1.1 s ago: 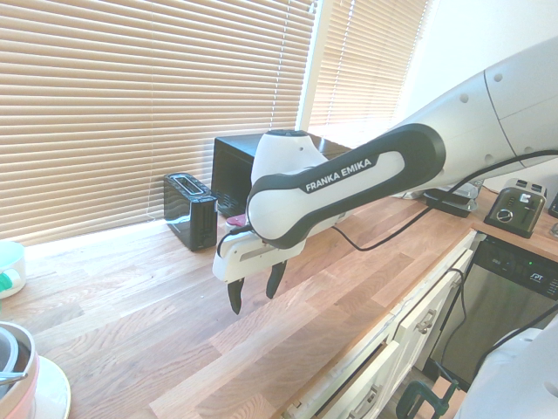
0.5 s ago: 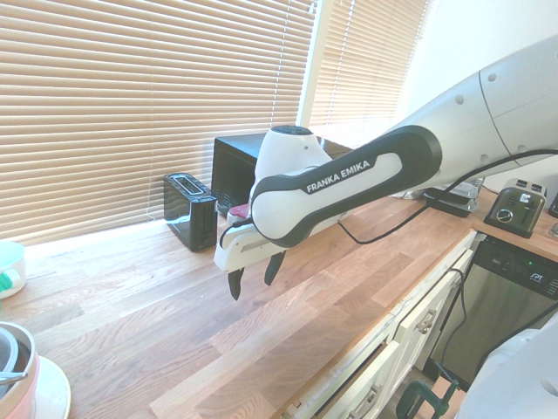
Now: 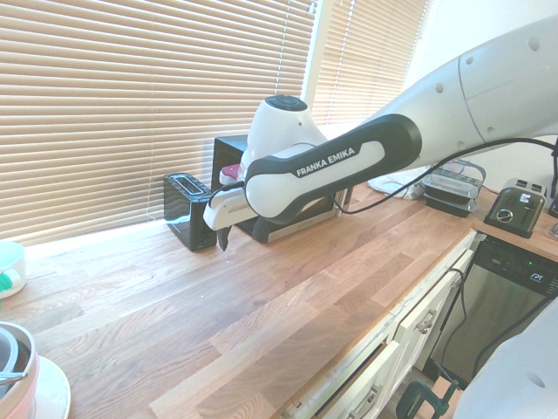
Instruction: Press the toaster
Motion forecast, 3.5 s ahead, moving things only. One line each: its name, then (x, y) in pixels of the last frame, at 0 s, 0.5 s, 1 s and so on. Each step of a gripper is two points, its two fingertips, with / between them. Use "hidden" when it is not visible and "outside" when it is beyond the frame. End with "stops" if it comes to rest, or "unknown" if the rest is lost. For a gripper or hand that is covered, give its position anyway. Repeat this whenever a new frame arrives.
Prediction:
robot gripper: (224, 251)/(255, 238) (215, 229)/(245, 218) (205, 207)/(236, 198) (203, 197)/(226, 192) (206, 196)/(216, 194) (209, 199)/(212, 198) (211, 206)/(214, 205) (210, 214)/(214, 213)

